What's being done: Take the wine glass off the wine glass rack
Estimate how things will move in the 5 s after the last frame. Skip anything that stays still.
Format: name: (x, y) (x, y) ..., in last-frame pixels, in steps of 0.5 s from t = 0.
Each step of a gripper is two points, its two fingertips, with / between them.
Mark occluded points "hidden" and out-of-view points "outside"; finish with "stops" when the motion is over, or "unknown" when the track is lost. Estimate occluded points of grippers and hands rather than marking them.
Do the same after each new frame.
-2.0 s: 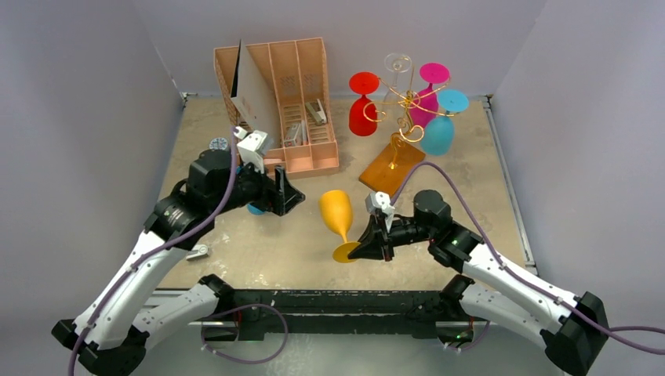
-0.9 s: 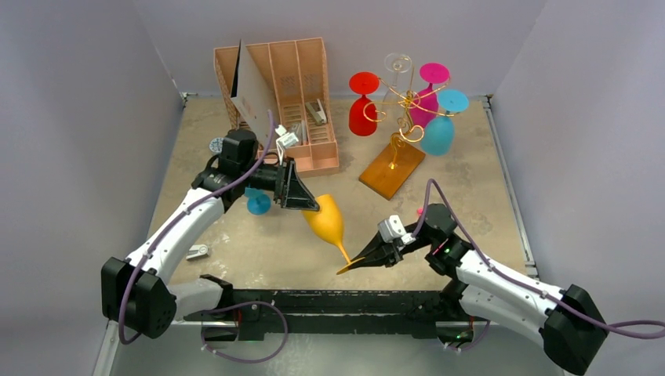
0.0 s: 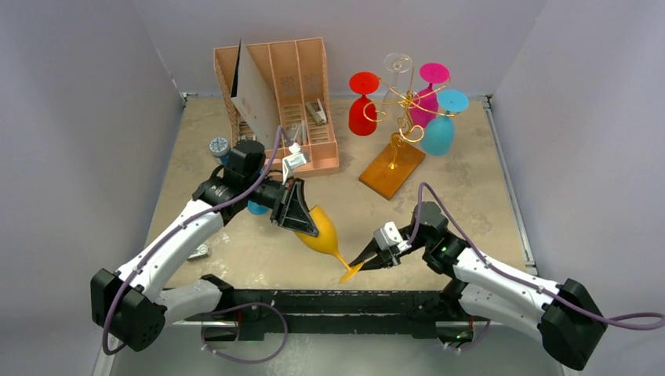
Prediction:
yellow wine glass: (323, 237) (320, 222) (304, 211) (292, 203) (286, 195) (289, 188) (287, 185) stops
robot's left gripper: (319, 232)/(319, 232) (318, 224)/(318, 224) (306, 211)/(307, 212) (302, 201)/(304, 202) (302, 190)/(303, 191) (303, 185)/(305, 186) (298, 179)/(299, 180) stops
robot's right gripper: (347, 271)/(346, 269) (347, 266)/(342, 246) (344, 256)/(343, 235) (343, 224)/(350, 211) (346, 215)/(358, 200) (347, 214)/(360, 198) (345, 213)/(359, 199) (345, 214)/(360, 199) (346, 215)/(361, 199) stops

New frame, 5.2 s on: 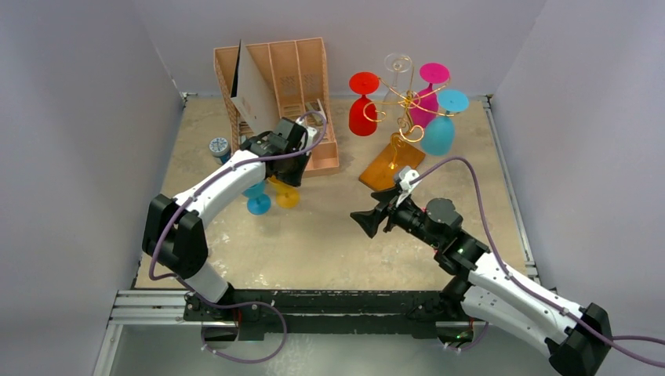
robot's left gripper: (295, 182)/(299, 183) (293, 172)/(306, 178) (280, 160)/(304, 169) (272, 170)/(298, 175) (266, 172)/(296, 178) (265, 173)/(295, 179) (273, 178)/(300, 186) (276, 179)/(301, 188) (272, 180)/(298, 188) (270, 174)/(298, 179) (271, 169)/(298, 175)
robot's right gripper: (351, 213)/(370, 194) (353, 199)/(378, 186) (344, 204)/(370, 193) (380, 187)/(408, 189) (399, 191)/(429, 197) (436, 180)/(460, 199) (453, 140)/(467, 167) (461, 120)/(471, 146) (464, 92)/(471, 111) (463, 97)/(467, 106) (466, 100)/(468, 105)

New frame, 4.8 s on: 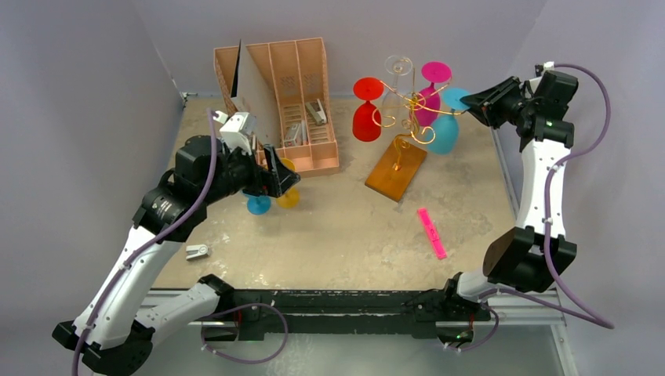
light blue wine glass: (447, 123) (459, 125) (461, 125) (460, 125) (458, 125) (455, 123) (450, 120) (451, 113) (458, 114) (467, 114) (489, 117)
robot's right gripper: (464, 99)/(466, 104) (471, 100)/(472, 103) (467, 102)/(467, 102) (469, 104)/(469, 104) (466, 106)/(466, 106) (462, 103)/(462, 103) (461, 98)/(461, 98) (465, 90)/(465, 90) (470, 91)/(470, 91) (477, 88)/(477, 88) (493, 92)/(493, 92)

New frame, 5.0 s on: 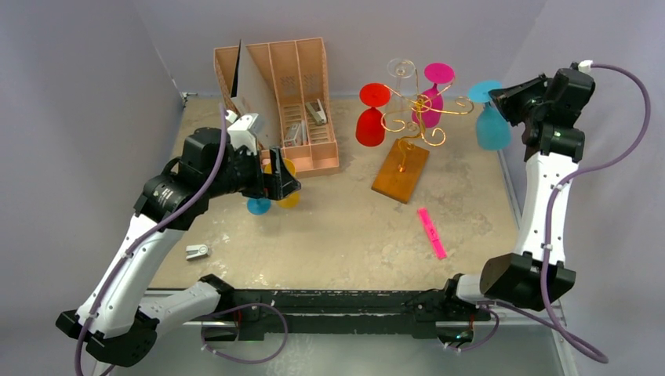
light blue wine glass: (490, 117) (499, 131) (486, 150) (462, 173) (425, 205) (389, 228) (351, 227) (329, 215) (325, 213) (323, 216) (320, 217)
robot's left gripper: (271, 180)/(299, 184) (266, 184)/(295, 189) (261, 191)/(289, 197) (263, 187)/(291, 194) (280, 189)/(305, 195) (295, 206)/(314, 211) (300, 208)/(318, 213) (305, 217)/(317, 220) (313, 204)/(317, 206) (318, 209)/(320, 210) (320, 210)/(320, 211)
robot's right gripper: (493, 93)/(493, 93) (497, 109)/(497, 109) (479, 123)/(479, 123) (462, 152)/(462, 152) (426, 186)/(426, 186) (383, 215)/(383, 215) (344, 221)/(344, 221) (327, 205)/(327, 205) (326, 209)/(326, 209) stops

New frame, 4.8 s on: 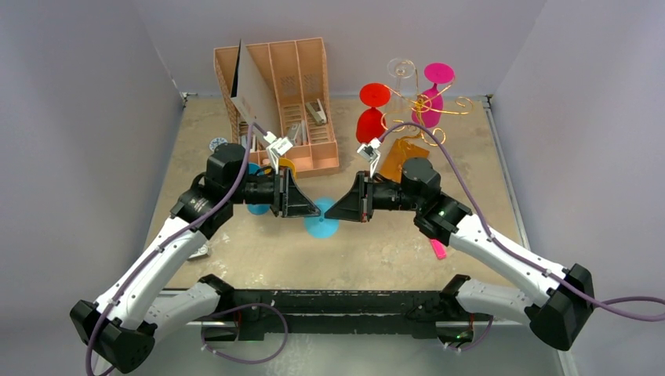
light blue wine glass: (322, 217) (315, 216) (316, 208) (316, 202) (316, 201) (315, 200) (316, 200) (317, 200) (316, 199) (323, 199) (321, 205)
robot's left gripper: (319, 210)/(320, 211) (316, 206)/(316, 206) (316, 198)/(316, 199) (316, 197)/(316, 197) (316, 195)/(317, 196) (315, 193)/(315, 194) (314, 193)/(315, 193) (315, 194)/(315, 194) (315, 193)/(315, 194) (299, 186)/(315, 195) (273, 187)/(300, 190)
robot's right gripper: (326, 213)/(326, 213) (328, 219)/(330, 214) (323, 219)/(323, 217) (321, 215)/(321, 215) (321, 214)/(321, 213) (318, 209)/(318, 208) (322, 213)/(320, 208) (322, 214)/(322, 213) (319, 210)/(319, 210) (326, 218)/(326, 218) (326, 233)/(326, 233)

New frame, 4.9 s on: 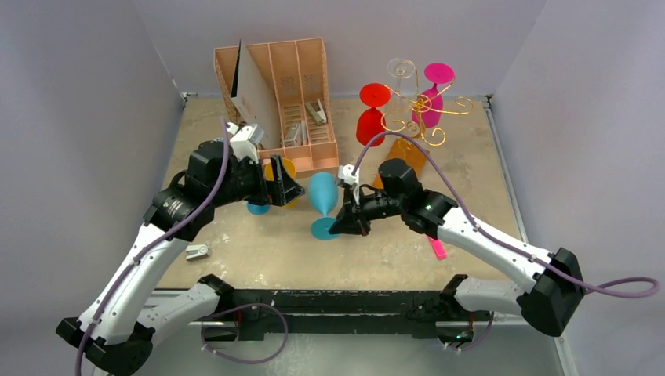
light blue wine glass: (324, 203) (299, 218) (295, 220) (294, 224) (295, 226) (297, 225) (296, 224) (287, 219) (278, 216) (275, 213) (311, 206)
robot's left gripper: (277, 187)/(303, 190) (260, 182)/(290, 188) (278, 191)/(301, 204) (294, 204)/(303, 215) (297, 218)/(300, 222) (297, 221)/(298, 222) (295, 223)/(296, 224) (290, 217)/(291, 218) (281, 213)/(282, 213) (286, 204)/(287, 204) (324, 195)/(325, 196)
robot's right gripper: (329, 230)/(329, 230) (319, 251)/(319, 251) (312, 249)/(312, 249) (312, 253)/(312, 253) (318, 252)/(318, 252) (319, 249)/(318, 247) (320, 248)/(316, 239) (326, 248)/(322, 237) (334, 234)/(339, 215) (355, 223)/(382, 212) (380, 214)/(408, 218)

